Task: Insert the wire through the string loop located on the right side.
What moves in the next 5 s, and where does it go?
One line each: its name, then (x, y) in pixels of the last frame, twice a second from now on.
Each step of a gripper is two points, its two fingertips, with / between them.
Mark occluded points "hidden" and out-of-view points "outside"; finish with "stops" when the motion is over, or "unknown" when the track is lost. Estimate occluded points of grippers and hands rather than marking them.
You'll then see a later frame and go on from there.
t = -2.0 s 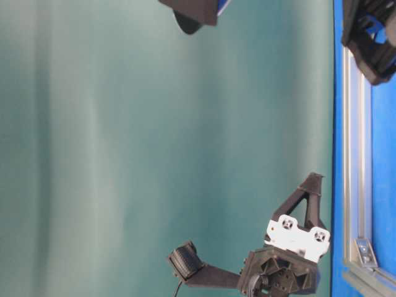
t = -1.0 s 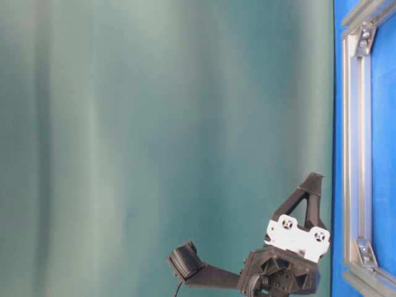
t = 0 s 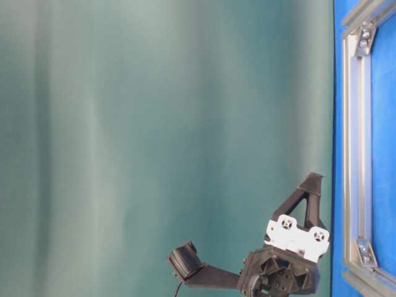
left gripper: (317, 174)/(317, 174) (318, 174)/(318, 174) (318, 173)/(318, 173) (318, 173)/(318, 173) (318, 173)/(318, 173) (318, 173)/(318, 173) (323, 170)/(323, 170) (332, 165)/(332, 165) (340, 160)/(340, 160) outside outside

